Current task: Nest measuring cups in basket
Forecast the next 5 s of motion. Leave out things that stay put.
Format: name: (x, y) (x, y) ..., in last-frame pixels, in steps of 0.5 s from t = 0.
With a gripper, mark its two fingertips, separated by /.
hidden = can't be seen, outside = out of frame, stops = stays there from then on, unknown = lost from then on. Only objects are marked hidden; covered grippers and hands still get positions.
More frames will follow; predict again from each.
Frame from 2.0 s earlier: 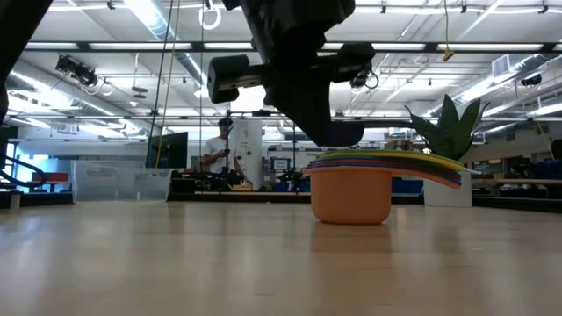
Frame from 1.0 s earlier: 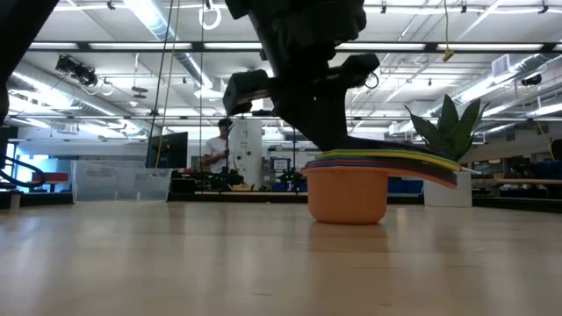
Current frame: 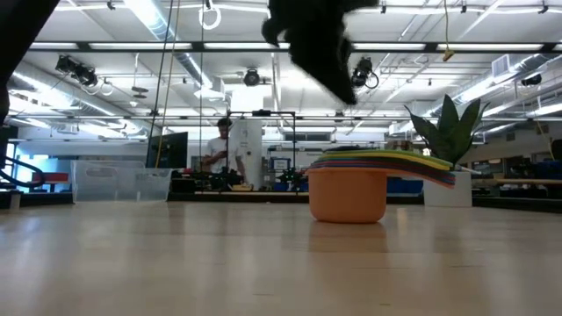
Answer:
robot's left gripper: (353, 105)/(350, 105) (320, 160)/(321, 159) (329, 178)/(329, 178) (352, 171)/(351, 171) (372, 159)/(369, 159) (375, 101)/(372, 100) outside outside outside (358, 104)/(363, 96) (358, 152)/(365, 148)
robot's right gripper: outside outside outside outside outside outside outside outside outside (496, 65)/(496, 65) (430, 124)/(430, 124)

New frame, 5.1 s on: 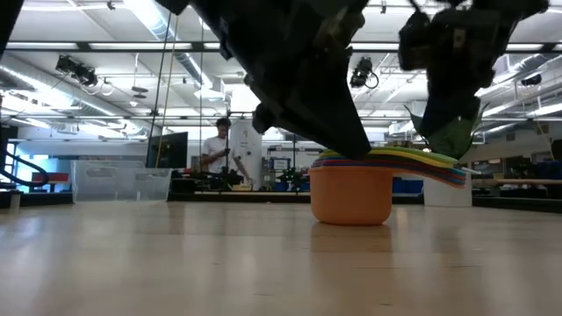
orange measuring cup: (356, 194) (357, 193) (355, 193) (354, 192) (354, 192) (321, 192) (275, 191) stops
blue measuring cup: (361, 183) (362, 183) (358, 184) (357, 183) (357, 183) (324, 183) (279, 182) stops
red measuring cup: (364, 176) (364, 176) (360, 178) (359, 178) (359, 178) (326, 177) (282, 176) stops
teal measuring cup: (366, 170) (367, 169) (362, 172) (361, 173) (361, 173) (328, 172) (284, 171) stops
yellow measuring cup: (369, 164) (370, 163) (364, 166) (364, 168) (364, 168) (330, 167) (287, 166) stops
green measuring cup: (371, 157) (372, 157) (367, 161) (366, 162) (366, 162) (333, 162) (290, 161) stops
purple measuring cup: (357, 154) (362, 154) (369, 155) (369, 158) (369, 158) (335, 157) (292, 156) stops
robot's left gripper: (359, 153)/(366, 150) (372, 171)/(378, 168) (378, 165)/(384, 163) (374, 160)/(380, 157) (329, 82)/(333, 77) (298, 41)/(301, 36) (279, 43)/(282, 39) outside outside (267, 21)/(271, 14) (286, 180)/(290, 180)
robot's right gripper: (422, 135)/(422, 135) (407, 176)/(407, 176) (400, 173)/(400, 173) (398, 175)/(398, 175) (396, 185)/(396, 185) (353, 203)/(354, 203) (313, 165)/(313, 165) (341, 30)/(341, 30) outside outside outside

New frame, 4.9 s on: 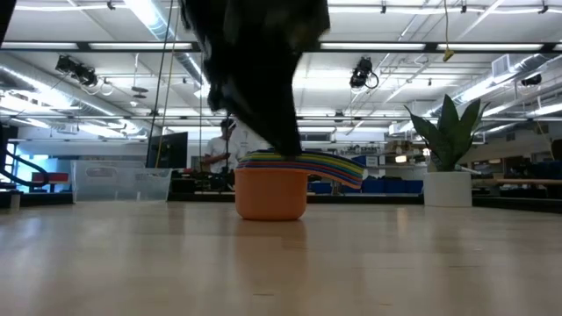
orange measuring cup: (275, 191) (275, 191) (263, 191) (259, 191) (258, 191) (258, 191) (258, 191) (258, 191) (263, 192) (271, 192) (279, 192)
blue measuring cup: (279, 182) (279, 182) (266, 183) (263, 183) (262, 183) (262, 183) (262, 183) (262, 183) (266, 184) (273, 184) (280, 185)
red measuring cup: (282, 176) (282, 176) (268, 178) (265, 179) (263, 179) (263, 179) (263, 179) (263, 179) (268, 179) (274, 180) (281, 181)
teal measuring cup: (284, 171) (284, 171) (270, 174) (267, 174) (265, 175) (265, 175) (265, 175) (265, 175) (269, 175) (276, 176) (283, 176)
yellow measuring cup: (287, 166) (287, 166) (273, 169) (269, 171) (268, 171) (268, 171) (268, 171) (268, 171) (272, 172) (278, 172) (285, 173)
green measuring cup: (290, 161) (290, 161) (276, 165) (272, 166) (270, 167) (270, 167) (270, 167) (270, 167) (274, 167) (281, 168) (287, 169)
purple measuring cup: (292, 156) (292, 156) (278, 161) (274, 163) (272, 163) (272, 163) (272, 163) (272, 163) (276, 164) (283, 165) (289, 166)
robot's left gripper: (291, 155)/(295, 153) (299, 192)/(302, 194) (280, 188)/(284, 190) (273, 176)/(277, 178) (319, 56)/(325, 52) (298, 85)/(305, 83) (255, 127)/(263, 125) (234, 193)/(242, 193) (234, 196)/(241, 196) (238, 196)/(244, 196) (244, 194)/(250, 195)
robot's right gripper: outside outside outside outside outside outside (390, 47)/(390, 47) (338, 105)/(338, 105) (316, 153)/(316, 153) (311, 177)/(311, 177) (310, 174)/(310, 174)

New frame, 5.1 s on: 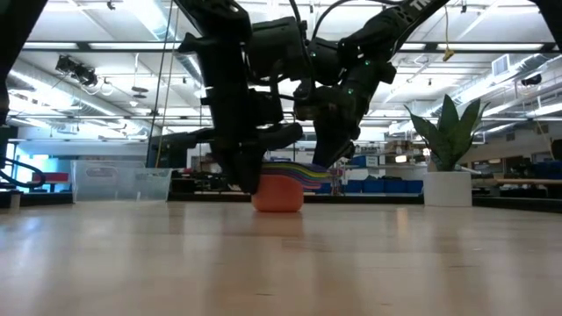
robot's left gripper: (249, 193)/(254, 194) (239, 176)/(244, 177) (256, 113)/(261, 111) (268, 105)/(274, 102) (280, 98)/(286, 94) (280, 97)/(286, 93) (280, 97)/(286, 93) (280, 97)/(286, 93) (313, 39)/(315, 36) (318, 23)/(319, 21) (305, 51)/(306, 49)
robot's right gripper: (310, 174)/(310, 174) (320, 154)/(320, 154) (381, 17)/(381, 17) outside (479, 14)/(479, 15) (490, 8)/(490, 9) (472, 45)/(471, 45) (470, 50)/(469, 51) stops

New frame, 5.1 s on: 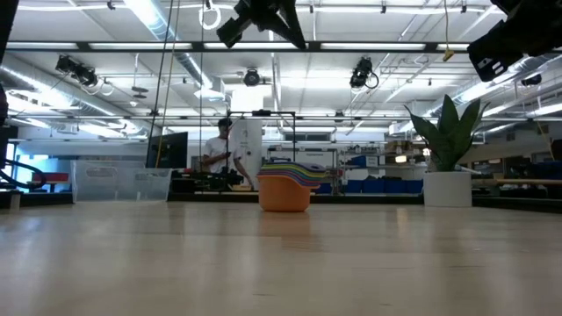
robot's left gripper: (304, 49)/(306, 47) (309, 32)/(310, 30) (314, 66)/(316, 65) (304, 69)/(306, 68) (285, 92)/(307, 87) (285, 119)/(328, 112) (281, 155)/(323, 149) (277, 170)/(319, 162) (280, 188)/(323, 181) (279, 194)/(322, 187) (278, 196)/(320, 188)
robot's right gripper: (471, 50)/(469, 51) (470, 47)/(468, 49) (466, 40)/(465, 42) (465, 37)/(464, 39) (465, 36)/(463, 38) (463, 30)/(461, 32) (464, 26)/(462, 28) (462, 19)/(460, 21) (462, 14)/(460, 16) stops

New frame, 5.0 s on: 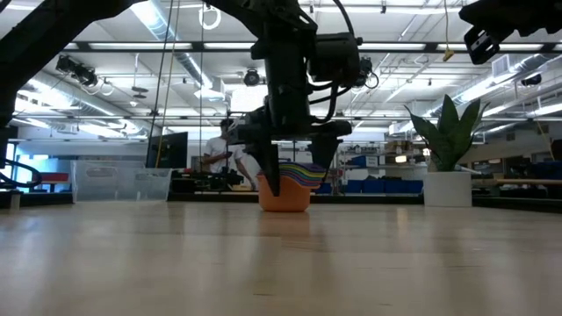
orange measuring cup: (286, 192) (282, 191) (277, 190) (278, 190) (279, 190) (285, 190) (284, 189) (281, 189) (279, 188) (277, 187) (275, 186)
blue measuring cup: (288, 185) (284, 185) (280, 184) (280, 183) (282, 183) (286, 184) (285, 183) (283, 183) (281, 182) stops
robot's left gripper: (278, 196)/(320, 188) (286, 194)/(313, 190) (288, 194)/(310, 190) (291, 193)/(312, 190) (291, 193)/(312, 190) (290, 193)/(313, 189) (289, 193)/(311, 189) (290, 193)/(311, 189) (287, 193)/(308, 190) stops

